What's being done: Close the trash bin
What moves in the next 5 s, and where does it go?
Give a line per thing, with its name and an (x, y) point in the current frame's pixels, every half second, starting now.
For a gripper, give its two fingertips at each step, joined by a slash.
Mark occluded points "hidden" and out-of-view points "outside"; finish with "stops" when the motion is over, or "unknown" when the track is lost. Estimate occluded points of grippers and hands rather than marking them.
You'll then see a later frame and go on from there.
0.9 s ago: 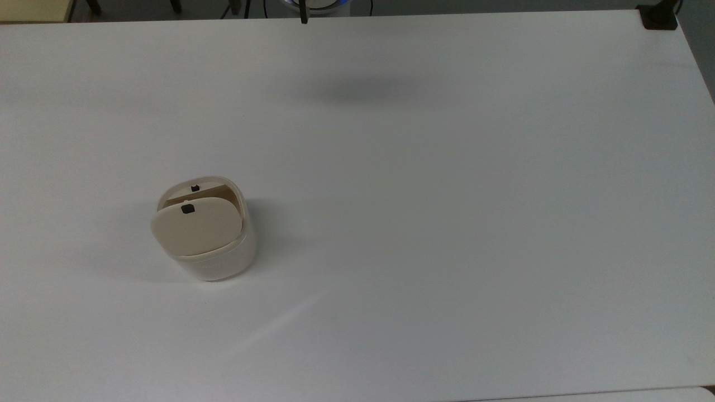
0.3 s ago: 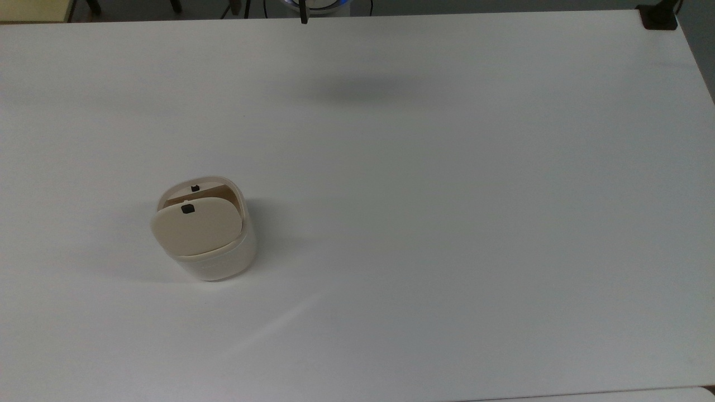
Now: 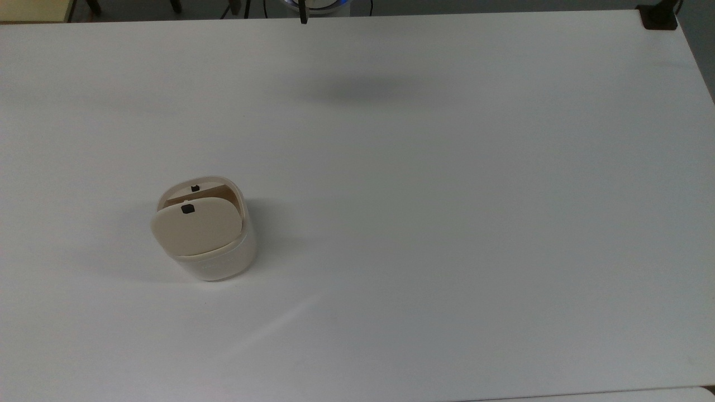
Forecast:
gripper: (239, 14)/(301, 21) (238, 28)/(300, 34) (227, 71)/(266, 79) (213, 137)/(213, 137) (198, 203)/(198, 203) (195, 217)/(195, 217) (190, 219)/(190, 219) (186, 211)/(186, 211) (188, 195)/(189, 196) (194, 194)/(194, 194) (195, 193)/(196, 193)

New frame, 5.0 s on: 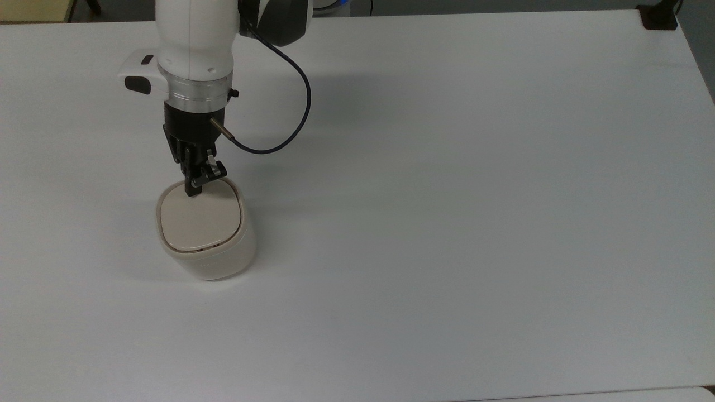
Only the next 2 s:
gripper: (195, 193)/(196, 193) (195, 193)/(196, 193) (187, 186)/(187, 187) (187, 112)/(188, 113) (234, 8)/(278, 26)

